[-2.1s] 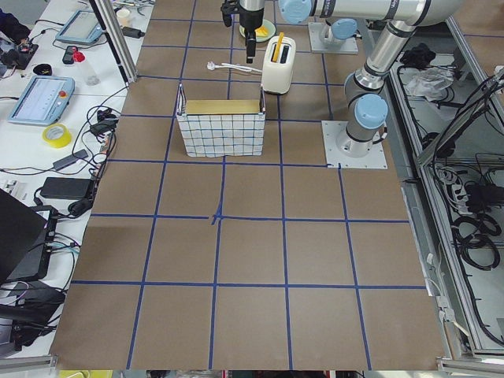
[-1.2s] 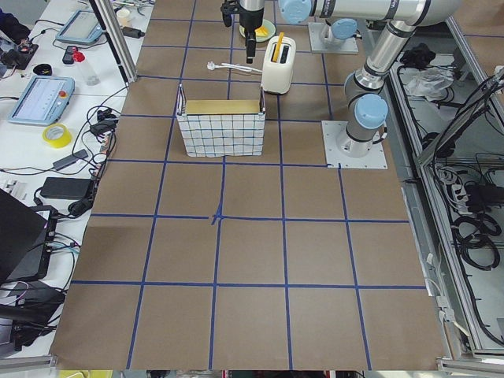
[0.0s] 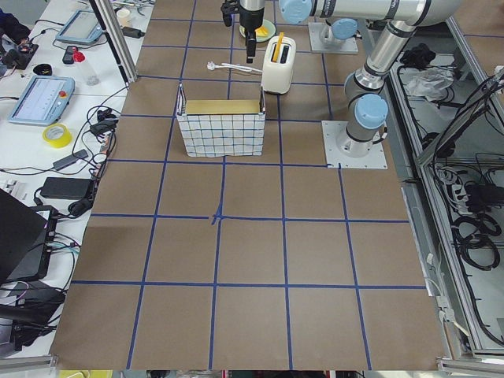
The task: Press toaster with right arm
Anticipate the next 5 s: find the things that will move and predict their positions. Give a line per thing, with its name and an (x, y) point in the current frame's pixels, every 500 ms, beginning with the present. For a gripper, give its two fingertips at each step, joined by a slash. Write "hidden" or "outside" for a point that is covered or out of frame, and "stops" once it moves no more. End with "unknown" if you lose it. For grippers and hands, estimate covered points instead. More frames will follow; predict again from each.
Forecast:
right gripper: outside outside outside (278, 24)/(280, 23) (280, 27)/(282, 26) (281, 29)/(283, 28) (282, 31)/(284, 30) (283, 32)/(285, 31) stops

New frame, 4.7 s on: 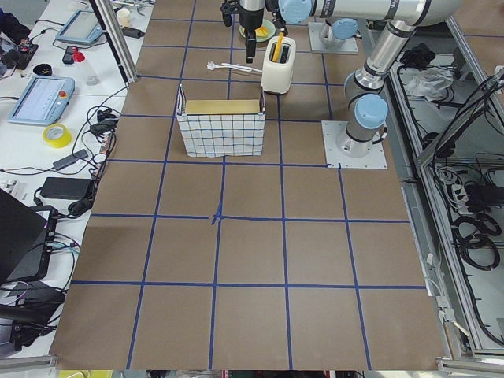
right gripper: (285, 35)/(287, 34) (283, 36)/(285, 36) (281, 38)/(283, 37) (279, 40)/(281, 39) (278, 43)/(280, 42) (278, 44)/(280, 43) (276, 42)/(278, 41) (268, 28)/(270, 28) outside outside outside

